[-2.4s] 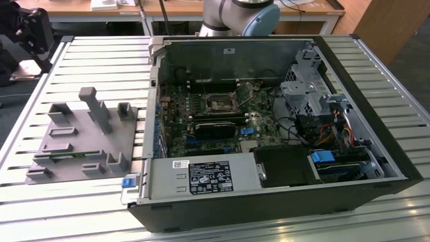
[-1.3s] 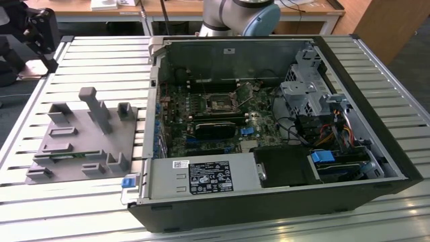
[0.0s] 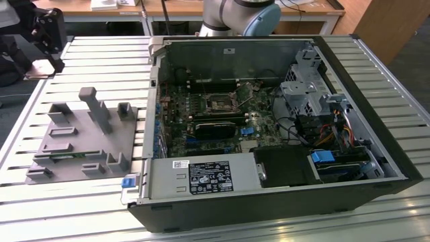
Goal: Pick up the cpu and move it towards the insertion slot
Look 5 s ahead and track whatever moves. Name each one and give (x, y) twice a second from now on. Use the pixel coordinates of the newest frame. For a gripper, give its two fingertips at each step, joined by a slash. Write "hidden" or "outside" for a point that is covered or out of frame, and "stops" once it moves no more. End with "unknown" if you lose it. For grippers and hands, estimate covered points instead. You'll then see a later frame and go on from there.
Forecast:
square silver CPU: (41, 69) (44, 69) (47, 69) (50, 69) (54, 69) (56, 69) (59, 69) (62, 69) (65, 69) (68, 69) (70, 69)
gripper: (57, 68)/(30, 69) (60, 68)/(33, 69) (63, 68)/(36, 69) (66, 68)/(39, 69) (70, 68)/(42, 69) (73, 68)/(46, 69) (76, 68)/(49, 69) (79, 68)/(52, 69) (82, 68)/(55, 68) (84, 68)/(57, 68) (87, 67)/(60, 68)

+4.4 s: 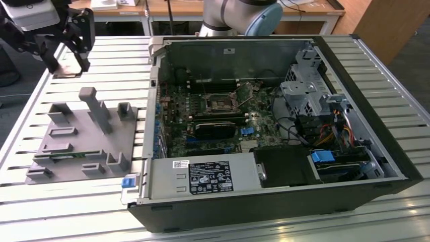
square silver CPU: (67, 69) (70, 69) (73, 69) (75, 69) (78, 69) (81, 68) (84, 68) (87, 68) (89, 68) (92, 68) (95, 67)
gripper: (84, 68)/(57, 68) (86, 67)/(60, 68) (89, 67)/(62, 68) (91, 67)/(64, 68) (94, 67)/(67, 68) (96, 67)/(70, 68) (99, 67)/(73, 68) (102, 67)/(76, 68) (105, 67)/(78, 68) (107, 67)/(81, 68) (110, 67)/(84, 68)

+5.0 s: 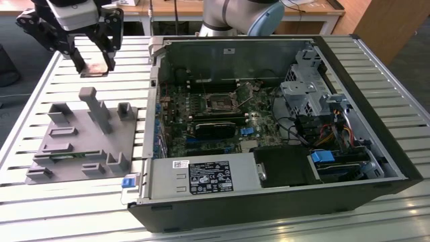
square silver CPU: (95, 67) (98, 67) (101, 67) (104, 67) (107, 67) (110, 66) (114, 66) (116, 65) (119, 65) (122, 65) (125, 64)
gripper: (110, 67)/(84, 68) (113, 67)/(87, 68) (116, 67)/(90, 67) (119, 66)/(93, 67) (122, 66)/(96, 67) (125, 66)/(99, 67) (128, 65)/(103, 66) (131, 65)/(106, 66) (134, 65)/(109, 66) (137, 64)/(111, 65) (140, 64)/(114, 65)

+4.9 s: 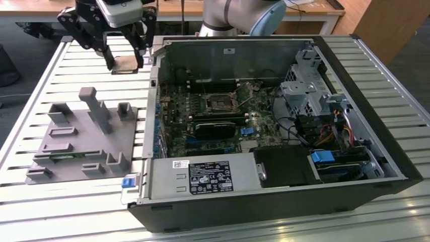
square silver CPU: (125, 65) (127, 64) (130, 64) (132, 63) (135, 62) (138, 62) (141, 61) (144, 61) (148, 60) (152, 59) (155, 59)
gripper: (139, 64)/(114, 65) (142, 64)/(117, 65) (144, 63)/(119, 64) (146, 62)/(121, 63) (149, 62)/(124, 62) (152, 61)/(127, 62) (155, 61)/(130, 61) (158, 60)/(134, 61) (161, 60)/(137, 60) (165, 59)/(140, 60) (168, 59)/(144, 59)

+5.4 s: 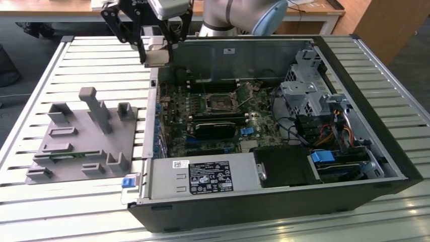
square silver CPU: (157, 58) (160, 57) (163, 57) (167, 56) (171, 56) (173, 55) (177, 55) (180, 55) (184, 55) (188, 54) (191, 53)
gripper: (170, 58)/(146, 59) (173, 57)/(149, 58) (176, 57)/(152, 58) (179, 57)/(156, 57) (183, 56)/(159, 57) (185, 56)/(162, 56) (189, 56)/(165, 56) (192, 55)/(169, 56) (196, 55)/(173, 55) (199, 54)/(176, 55) (203, 54)/(180, 54)

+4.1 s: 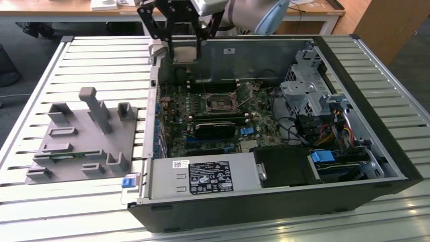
square silver CPU: (185, 54) (188, 54) (192, 53) (196, 52) (200, 52) (203, 51) (206, 50) (209, 50) (213, 48) (217, 47) (221, 46)
gripper: (197, 55)/(174, 55) (200, 54)/(177, 55) (204, 54)/(181, 54) (208, 53)/(185, 54) (211, 52)/(189, 53) (214, 52)/(192, 52) (218, 51)/(195, 51) (221, 50)/(199, 50) (224, 49)/(203, 49) (228, 48)/(206, 49) (232, 47)/(210, 48)

